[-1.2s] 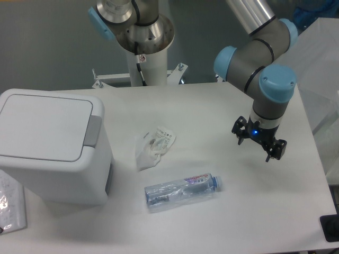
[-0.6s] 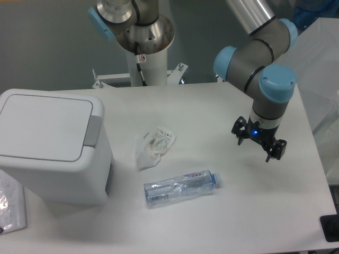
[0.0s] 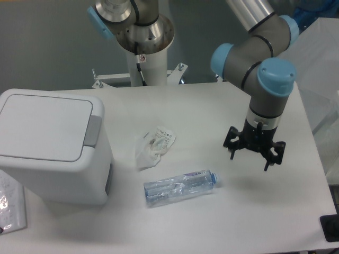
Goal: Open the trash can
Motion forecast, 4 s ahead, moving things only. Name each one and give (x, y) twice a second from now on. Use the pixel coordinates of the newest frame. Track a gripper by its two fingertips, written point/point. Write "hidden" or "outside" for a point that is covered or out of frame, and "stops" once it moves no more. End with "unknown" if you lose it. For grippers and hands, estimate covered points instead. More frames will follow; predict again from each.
white trash can lid: (43, 128) (43, 128) (43, 128) (43, 128) (43, 128) (23, 113) (5, 104) (3, 108) (3, 108)
gripper: (265, 167)/(235, 157) (252, 194)/(214, 192) (189, 175)/(147, 167) (141, 150)/(101, 139) (137, 143)/(99, 131) (136, 146)/(99, 134) (137, 147)/(100, 135) (174, 154)/(135, 143) (243, 161)/(209, 153)

